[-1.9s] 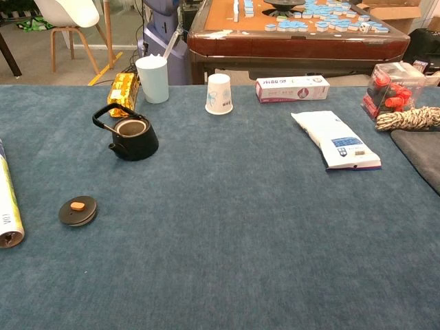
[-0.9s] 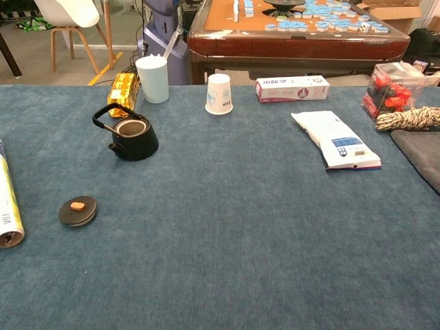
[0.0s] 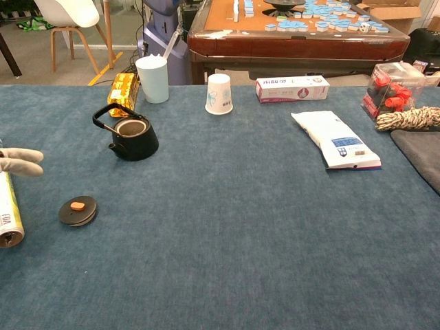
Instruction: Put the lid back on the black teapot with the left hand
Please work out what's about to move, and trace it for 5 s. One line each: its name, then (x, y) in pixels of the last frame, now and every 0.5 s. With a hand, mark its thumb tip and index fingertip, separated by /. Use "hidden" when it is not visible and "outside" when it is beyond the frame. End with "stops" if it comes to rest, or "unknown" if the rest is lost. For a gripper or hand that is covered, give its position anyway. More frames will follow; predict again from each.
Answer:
left robot hand: (0, 217)/(42, 172) (24, 210)/(74, 170) (47, 205)/(91, 173) (59, 209)/(100, 180) (66, 212)/(106, 184) (67, 214)/(109, 184) (57, 217)/(100, 186) (54, 220)/(98, 189) (52, 224)/(96, 194) (55, 227)/(98, 197) (58, 227)/(100, 199)

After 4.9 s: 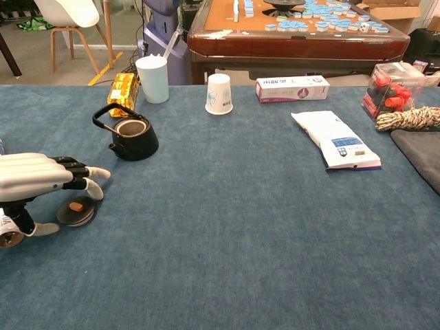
black teapot lid with orange knob: (76, 211) (74, 213) (74, 213) (69, 214) (63, 207) (63, 195) (79, 174) (110, 156) (138, 138) (150, 119) (158, 111)
left robot hand: (58, 227)/(100, 198) (58, 228)/(97, 203) (60, 228)/(97, 204) (54, 229)/(92, 204) (49, 222)/(87, 196) (49, 211)/(89, 184) (65, 191)/(105, 166) (96, 171)/(135, 149) (124, 152)/(160, 132) (138, 133)/(170, 115) (148, 123)/(177, 107)

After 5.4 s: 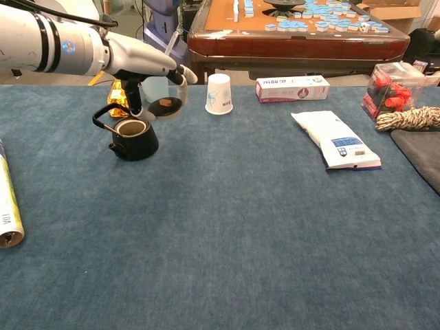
black teapot lid with orange knob: (165, 108) (163, 101) (157, 99) (149, 100) (140, 101) (134, 102) (130, 109) (131, 126) stops
left robot hand: (155, 118)/(183, 105) (153, 110)/(180, 98) (148, 108)/(174, 96) (139, 108)/(166, 96) (131, 110)/(157, 97) (125, 111)/(152, 98) (119, 114)/(148, 100) (116, 115)/(147, 99) (109, 115)/(143, 99) (100, 128)/(134, 110) (95, 139)/(128, 120)
right robot hand: (439, 81)/(435, 36) (439, 78)/(432, 35) (439, 75)/(430, 33) (434, 76)/(421, 35) (426, 79)/(411, 38) (423, 84)/(402, 38) (418, 83)/(397, 37) (416, 80)/(396, 34) (411, 80)/(390, 33) stops

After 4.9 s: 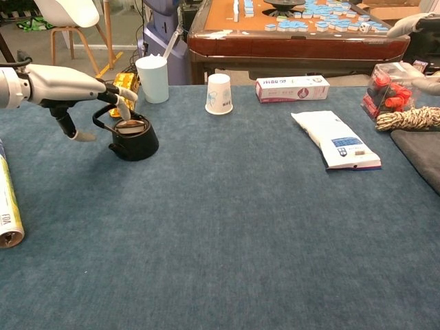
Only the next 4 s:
left robot hand: (95, 138)/(128, 119) (95, 145)/(127, 126) (97, 149)/(128, 130) (96, 147)/(126, 129) (98, 147)/(128, 130) (94, 146)/(126, 129) (75, 139)/(111, 118) (27, 119)/(67, 88) outside
right robot hand: (412, 82)/(388, 36) (411, 82)/(388, 36) (416, 84)/(391, 36) (419, 82)/(395, 35) (419, 82)/(397, 35) (418, 85)/(395, 39) (422, 90)/(399, 43) (439, 93)/(421, 41) outside

